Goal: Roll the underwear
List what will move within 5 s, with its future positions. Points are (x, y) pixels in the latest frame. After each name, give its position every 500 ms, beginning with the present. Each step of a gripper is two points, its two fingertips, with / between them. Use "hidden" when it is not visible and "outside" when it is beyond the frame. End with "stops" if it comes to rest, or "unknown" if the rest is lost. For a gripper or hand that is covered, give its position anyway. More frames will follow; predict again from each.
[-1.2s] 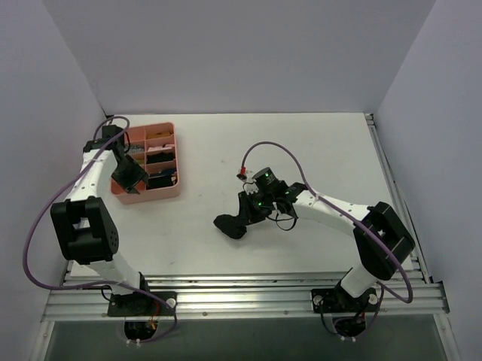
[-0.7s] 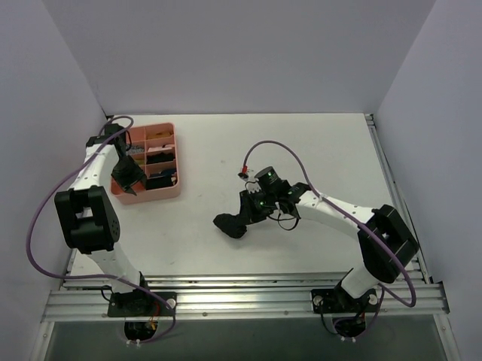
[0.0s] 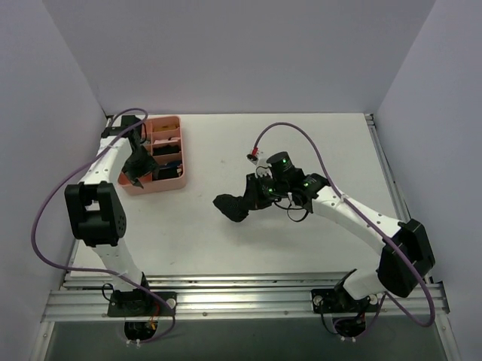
black rolled underwear: (231, 207) (230, 204) (231, 204) (234, 191) (222, 181) (201, 182) (194, 185) (195, 188) (196, 188) stops
pink compartment organizer tray: (153, 155) (153, 155) (153, 155) (178, 159) (219, 189) (220, 193) (218, 193) (218, 194) (218, 194) (222, 193) (222, 193)
robot's left gripper: (142, 187)/(155, 178) (134, 192)/(143, 179) (136, 190)/(142, 178) (148, 184)/(148, 183) (174, 208)/(179, 203) (168, 211)/(178, 201) (161, 207)/(171, 197) (157, 206)/(168, 196) (154, 206)/(164, 196) (166, 189)/(178, 179) (190, 180)/(211, 171)
robot's right gripper: (238, 206)/(238, 206) (238, 202)/(238, 202) (239, 202)/(239, 202) (241, 190)/(242, 190) (228, 179)/(228, 179) (201, 182)/(202, 181) (198, 189)/(198, 189) (200, 195)/(201, 195) (199, 196)/(203, 194) (207, 171)/(218, 167) (231, 159)/(256, 157)

